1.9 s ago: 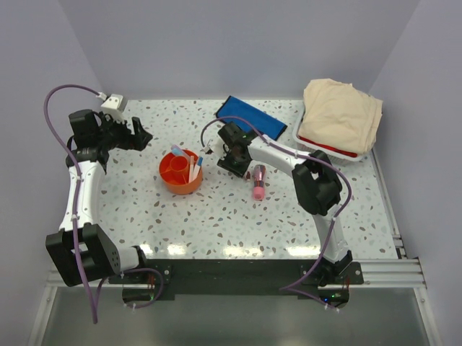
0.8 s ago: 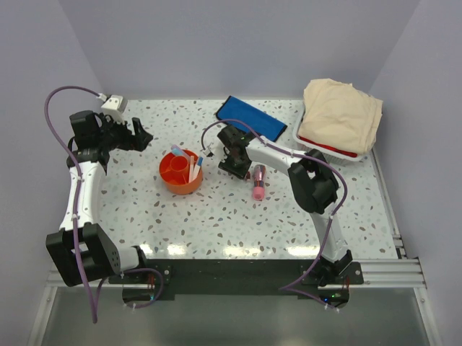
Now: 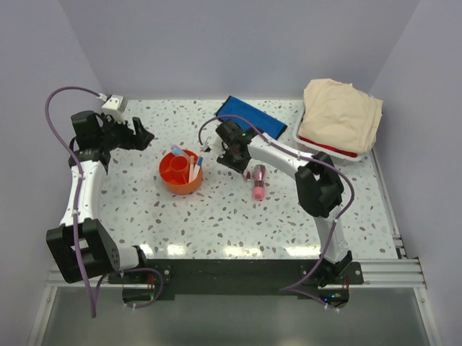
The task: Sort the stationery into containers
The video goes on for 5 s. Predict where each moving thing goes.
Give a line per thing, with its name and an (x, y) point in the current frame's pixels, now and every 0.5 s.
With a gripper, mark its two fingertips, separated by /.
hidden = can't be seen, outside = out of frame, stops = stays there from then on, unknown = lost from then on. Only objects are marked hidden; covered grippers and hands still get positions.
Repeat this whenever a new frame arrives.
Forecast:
robot's left gripper: (134, 131)/(153, 135) (134, 134)/(153, 138) (129, 145)/(149, 146) (129, 153)/(149, 154) (129, 154)/(149, 156) (129, 155)/(149, 156) (130, 156)/(149, 157) (127, 159)/(147, 159) (124, 160)/(145, 162) stops
robot's right gripper: (239, 171)/(241, 167) (219, 148)/(221, 143) (189, 177)/(189, 172) (181, 189)/(182, 184) (178, 184)/(179, 179) (177, 185)/(181, 175) (203, 150)/(210, 141) (243, 155)/(248, 150) (225, 145)/(237, 137) (223, 142)/(233, 139) (217, 149)/(227, 146)

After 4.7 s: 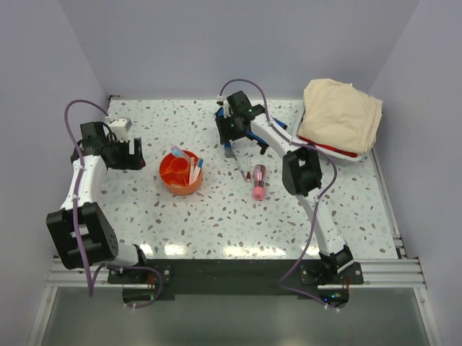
small grey cylinder with blue cap: (229, 150) (226, 152) (225, 153) (215, 136) (172, 169) (170, 173) (170, 174) (171, 176) (172, 179) (174, 182) (174, 183)
robot's left gripper: (124, 162)/(145, 164) (125, 163)/(145, 165) (125, 161)/(146, 164) (137, 168)/(155, 167) (139, 172)/(157, 171) (138, 173)/(157, 172) (138, 173)/(156, 172) (137, 173)/(156, 172) (138, 174)/(156, 173) (135, 171)/(154, 170) (128, 152)/(148, 153)
robot's right gripper: (221, 143)/(231, 140) (217, 149)/(225, 146) (218, 151)/(222, 148) (202, 124)/(207, 121) (168, 170)/(171, 164) (165, 176)/(167, 170) (165, 176)/(166, 169) (166, 180)/(168, 174) (165, 182)/(168, 169) (169, 136)/(179, 122) (225, 152)/(234, 146)

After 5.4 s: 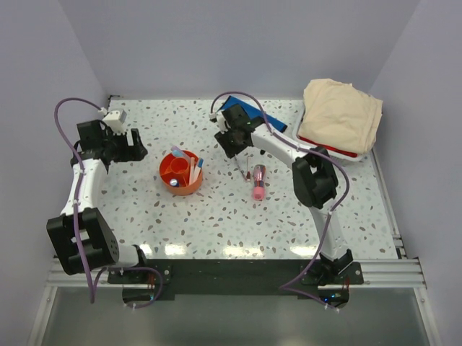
thin grey pen: (239, 165) (239, 165) (240, 164) (231, 157) (193, 122) (159, 145) (155, 144) (158, 151) (161, 157) (168, 155) (170, 154)
clear tube with pink cap: (258, 182) (258, 182) (263, 182) (271, 184) (262, 182) (255, 182) stops
robot's left gripper: (127, 151)/(147, 151) (125, 153)/(145, 153) (126, 154)/(146, 153) (133, 171)/(152, 168) (133, 172)/(152, 168) (125, 170)/(144, 167) (125, 171)/(144, 168) (126, 173)/(144, 169) (126, 173)/(145, 169) (123, 164)/(142, 161) (120, 158)/(139, 155)
robot's right gripper: (228, 156)/(235, 151) (231, 164)/(237, 159) (234, 160)/(235, 160) (223, 150)/(224, 149) (191, 113)/(191, 113) (154, 139)/(154, 139) (151, 139)/(152, 138) (152, 140)/(152, 140) (154, 157)/(157, 150) (185, 119)/(189, 106) (236, 153)/(232, 143)

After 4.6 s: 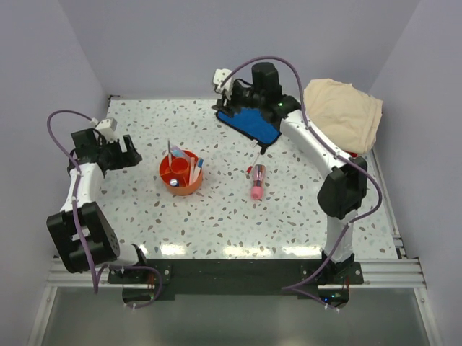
white marker with red cap: (253, 163) (253, 163) (253, 163) hidden hidden hidden hidden (162, 126) (153, 141) (157, 144) (163, 155)
robot's right gripper: (210, 109)/(213, 95) (243, 160)/(237, 152) (251, 169)/(245, 164) (249, 169)/(244, 165) (251, 169)/(246, 165) (251, 174)/(246, 170) (232, 150)/(231, 149) (184, 95)/(185, 94) (148, 132)/(149, 131) (150, 134)/(150, 133) (155, 147)/(155, 147)

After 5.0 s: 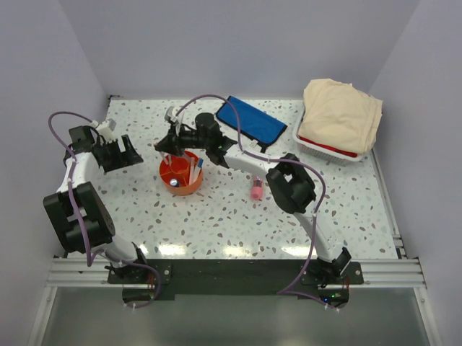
white marker with red cap: (163, 155) (165, 164) (165, 169) stops
clear tube with pink cap: (258, 182) (258, 182) (258, 182) (258, 182) (258, 182) (258, 183) (257, 185) hidden (209, 137) (171, 137) (172, 150)
robot's left gripper: (125, 165)/(142, 160) (125, 164)/(142, 159) (126, 160)/(142, 156) (127, 159)/(143, 155) (128, 162)/(145, 158) (126, 162)/(143, 158) (126, 163)/(143, 160) (128, 166)/(145, 161) (137, 174)/(151, 168) (137, 178)/(152, 172) (136, 179)/(151, 173)
robot's right gripper: (156, 148)/(156, 147) (160, 160)/(162, 152) (162, 124)/(169, 113) (248, 167)/(255, 155) (264, 175)/(252, 164) (264, 194)/(249, 186) (261, 193)/(251, 188) (246, 175)/(237, 169) (199, 134)/(203, 125) (159, 142)/(162, 132) (161, 151)/(163, 139)

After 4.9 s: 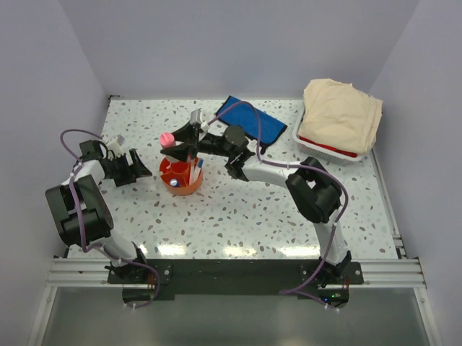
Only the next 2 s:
clear tube with pink cap: (172, 149) (175, 158) (177, 162) (179, 166) (180, 167)
robot's left gripper: (136, 179)/(151, 173) (136, 181)/(151, 175) (136, 182)/(151, 176) (134, 176)/(150, 170) (114, 135)/(136, 134)
robot's right gripper: (161, 150)/(163, 139) (164, 161)/(166, 150) (168, 167)/(171, 157) (167, 155)/(173, 134) (226, 122)/(248, 112)

